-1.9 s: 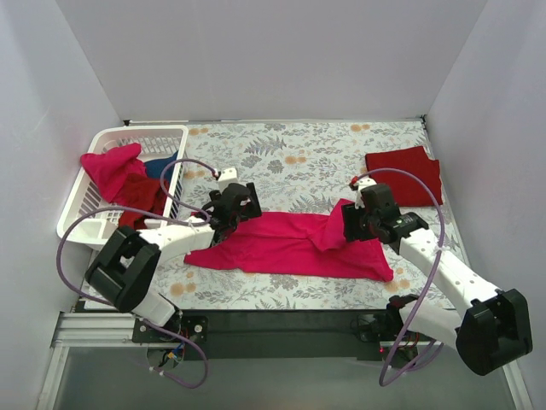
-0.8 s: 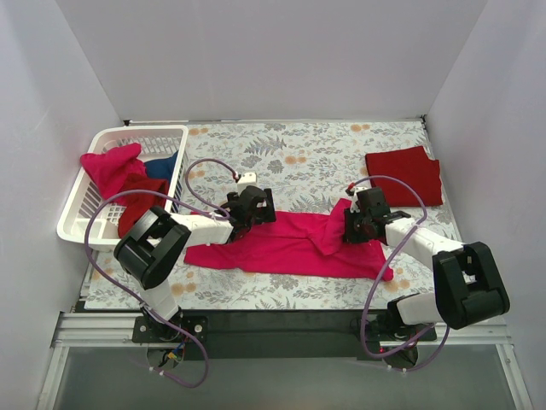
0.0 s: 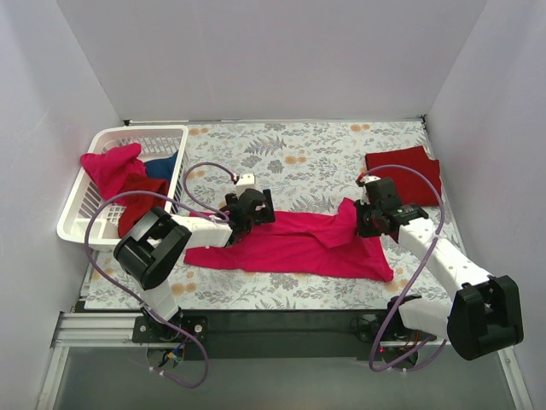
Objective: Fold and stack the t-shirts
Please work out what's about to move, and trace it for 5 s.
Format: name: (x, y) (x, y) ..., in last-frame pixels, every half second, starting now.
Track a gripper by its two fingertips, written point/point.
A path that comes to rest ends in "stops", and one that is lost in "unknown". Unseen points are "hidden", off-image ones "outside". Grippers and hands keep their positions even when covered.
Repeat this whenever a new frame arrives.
robot's left gripper: (249, 212)/(270, 210) (249, 212)/(270, 210) (249, 212)/(270, 210) (249, 212)/(270, 210) (249, 212)/(270, 210) (248, 212)/(269, 210) (246, 214)/(267, 212) (246, 214)/(267, 212) (244, 214)/(265, 212) (237, 211)/(259, 209) (236, 228)/(258, 225)
robot's right gripper: (358, 232)/(358, 232) (358, 241)/(363, 240) (352, 221)/(363, 220) (355, 228)/(355, 228) (356, 241)/(356, 241) (351, 226)/(360, 226) (355, 209)/(364, 209) (360, 218)/(360, 218) (367, 222)/(371, 223) (343, 217)/(352, 217) (334, 220)/(343, 220)

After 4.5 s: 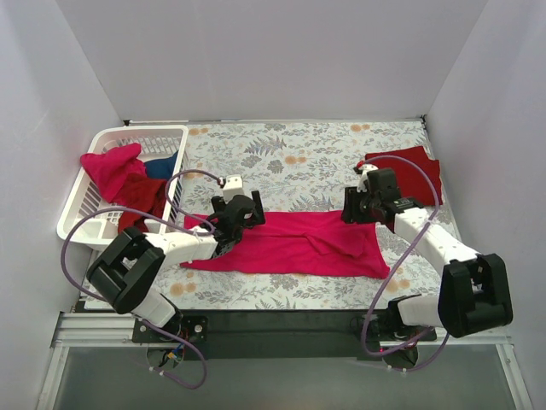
bright pink t-shirt: (287, 243) (287, 238) (287, 224) (292, 220) (296, 218) (295, 215) (294, 212) stops
robot's left gripper: (237, 211)/(259, 209) (236, 228)/(258, 225) (242, 240)/(262, 236) (272, 252)/(289, 253) (268, 244)/(287, 247) (268, 255)/(287, 259) (283, 254)/(300, 258) (292, 248)/(308, 253) (279, 221)/(298, 227) (261, 252)/(282, 255) (263, 280)/(280, 282)
robot's right gripper: (343, 217)/(352, 217) (334, 220)/(343, 220) (314, 175)/(322, 175) (296, 150)/(304, 149) (310, 156)/(320, 153) (312, 178)/(321, 176) (292, 158)/(301, 157) (282, 156)/(291, 154) (304, 151)/(317, 146) (326, 241)/(339, 238) (326, 277)/(339, 274)

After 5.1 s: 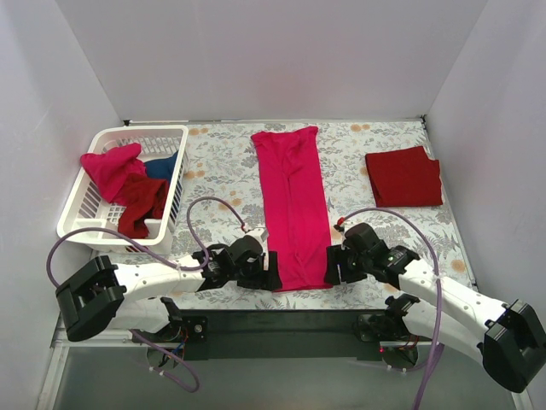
bright pink t-shirt: (293, 208) (293, 208) (293, 210) (293, 212) (292, 205) (291, 195) (291, 187) stops
robot's left gripper: (265, 284)/(281, 286) (272, 287)/(282, 288) (278, 290)/(278, 290) (281, 297)/(281, 297) (277, 270)/(277, 270) (270, 231)/(270, 231) (272, 198)/(272, 198) (270, 188)/(270, 188) (255, 179)/(269, 176) (274, 196)/(291, 196) (259, 214)/(278, 212)
robot's right gripper: (326, 279)/(338, 277) (324, 282)/(330, 281) (327, 285)/(327, 285) (326, 293)/(326, 293) (319, 262)/(319, 262) (317, 215)/(317, 215) (313, 185)/(313, 185) (312, 179)/(312, 179) (313, 173)/(321, 171) (309, 191)/(318, 189) (319, 209)/(330, 206)

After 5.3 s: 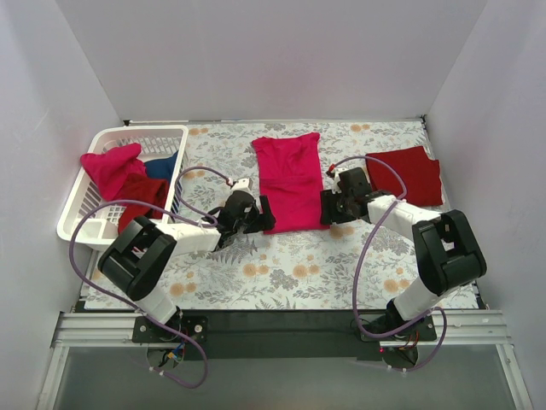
bright pink t-shirt: (291, 183) (293, 187) (295, 192) (293, 219) (294, 235) (293, 249) (292, 244) (292, 238) (289, 235) (286, 231) (284, 228)
robot's left gripper: (257, 222)/(275, 220) (263, 224)/(278, 223) (273, 232)/(273, 232) (272, 266)/(272, 266) (268, 272)/(268, 272) (267, 279)/(267, 279) (266, 254)/(266, 254) (265, 235)/(265, 235) (255, 222)/(255, 222) (245, 216)/(252, 215) (237, 197)/(260, 193)
robot's right gripper: (322, 221)/(332, 219) (318, 222)/(327, 221) (323, 231)/(323, 231) (326, 259)/(326, 259) (326, 276)/(326, 276) (330, 275)/(330, 275) (331, 250)/(331, 250) (325, 221)/(325, 221) (315, 207)/(315, 207) (308, 194)/(313, 192) (327, 199)/(342, 196)

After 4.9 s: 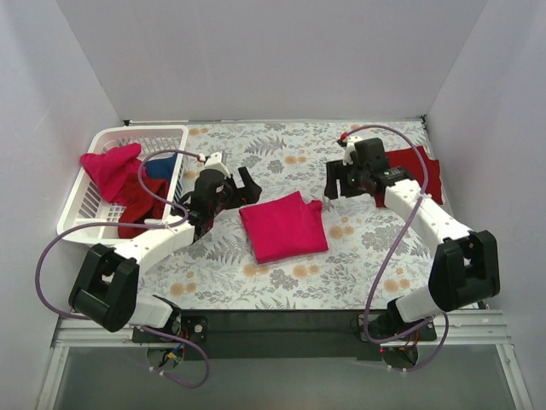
bright pink t-shirt: (284, 228) (284, 228) (285, 228) (292, 226) (314, 205) (336, 184) (366, 166) (393, 165) (399, 172) stops
robot's left gripper: (238, 193)/(261, 189) (240, 223)/(261, 218) (255, 222)/(274, 219) (262, 223)/(280, 221) (253, 224)/(274, 222) (239, 225)/(261, 223) (237, 229)/(259, 226) (238, 231)/(260, 228) (238, 232)/(260, 229) (238, 230)/(260, 227) (232, 212)/(254, 210)
robot's right gripper: (326, 193)/(342, 190) (320, 219)/(332, 219) (312, 224)/(323, 224) (295, 229)/(301, 228) (305, 222)/(305, 222) (338, 178)/(338, 178) (372, 158)/(372, 158) (402, 150)/(402, 150) (407, 158)/(414, 156) (403, 159)/(433, 155) (346, 182)/(372, 174)

